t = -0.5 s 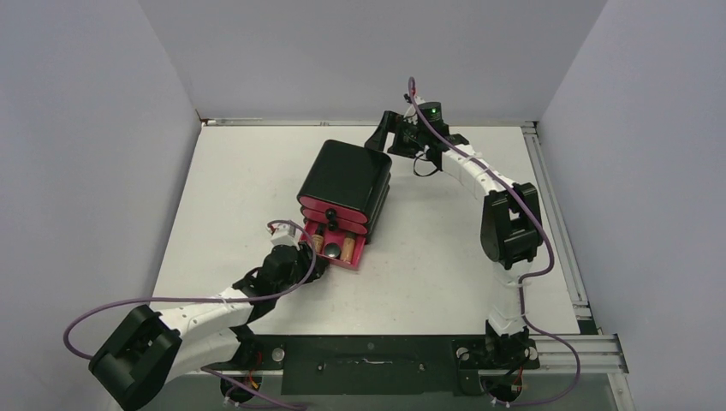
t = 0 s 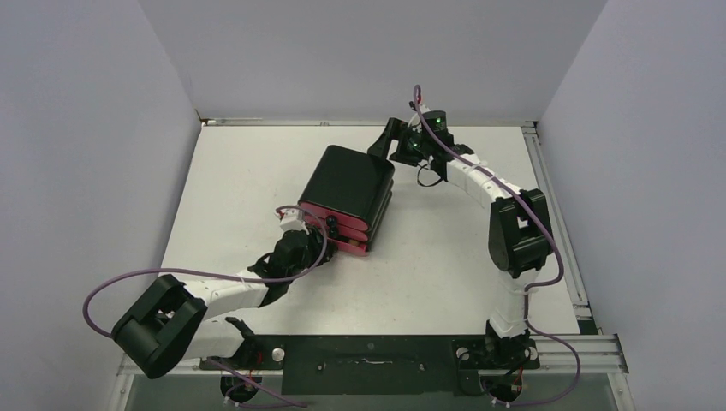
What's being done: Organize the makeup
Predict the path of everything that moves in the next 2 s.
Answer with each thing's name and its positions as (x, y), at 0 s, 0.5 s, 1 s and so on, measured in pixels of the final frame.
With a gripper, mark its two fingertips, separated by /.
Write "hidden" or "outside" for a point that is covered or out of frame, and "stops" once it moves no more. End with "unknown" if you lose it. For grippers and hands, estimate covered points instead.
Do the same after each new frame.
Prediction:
robot's left gripper: (327, 245)/(335, 243) (333, 239)/(341, 237) (327, 242)/(338, 239) (286, 231)/(316, 223) (228, 213)/(261, 196)
robot's right gripper: (368, 153)/(389, 158) (371, 160)/(390, 167) (376, 158)/(398, 167) (419, 153)/(443, 163) (455, 176)/(485, 186)

